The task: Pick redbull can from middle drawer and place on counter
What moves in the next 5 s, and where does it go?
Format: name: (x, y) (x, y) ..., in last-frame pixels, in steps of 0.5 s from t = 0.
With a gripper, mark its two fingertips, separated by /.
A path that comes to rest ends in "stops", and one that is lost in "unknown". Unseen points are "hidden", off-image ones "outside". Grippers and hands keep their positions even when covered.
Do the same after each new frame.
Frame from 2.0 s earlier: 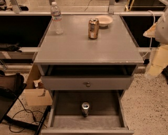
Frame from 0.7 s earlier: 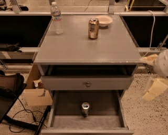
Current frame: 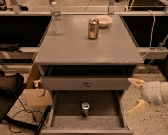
Red Bull can: (85, 109) (85, 109) (85, 109) (85, 109) (85, 109) (85, 109) (85, 109) (85, 110) (86, 110) (87, 111) (88, 113)
robot gripper: (128, 79)/(127, 114) (123, 81)/(119, 114) (122, 82)/(118, 114) (109, 87)/(106, 115) (101, 91)/(99, 118) (96, 95)/(94, 120) (90, 96)/(88, 121) (86, 102)/(84, 115) (85, 104)/(83, 112) (85, 103)/(84, 112) (87, 104)/(85, 114)

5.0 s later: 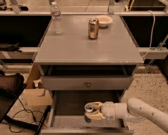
Red Bull can: (88, 113) (93, 103) (102, 82) (112, 54) (118, 44) (120, 42) (122, 40) (122, 40) (121, 40) stops
robot gripper: (87, 104)/(85, 114) (92, 93)/(89, 103) (101, 70)/(97, 80) (114, 42)/(107, 50) (120, 33)/(113, 38) (123, 32)/(116, 37) (124, 31)/(117, 35) (124, 31)/(117, 35) (123, 31)/(115, 36) (125, 32)/(116, 37) (131, 32)/(123, 36)

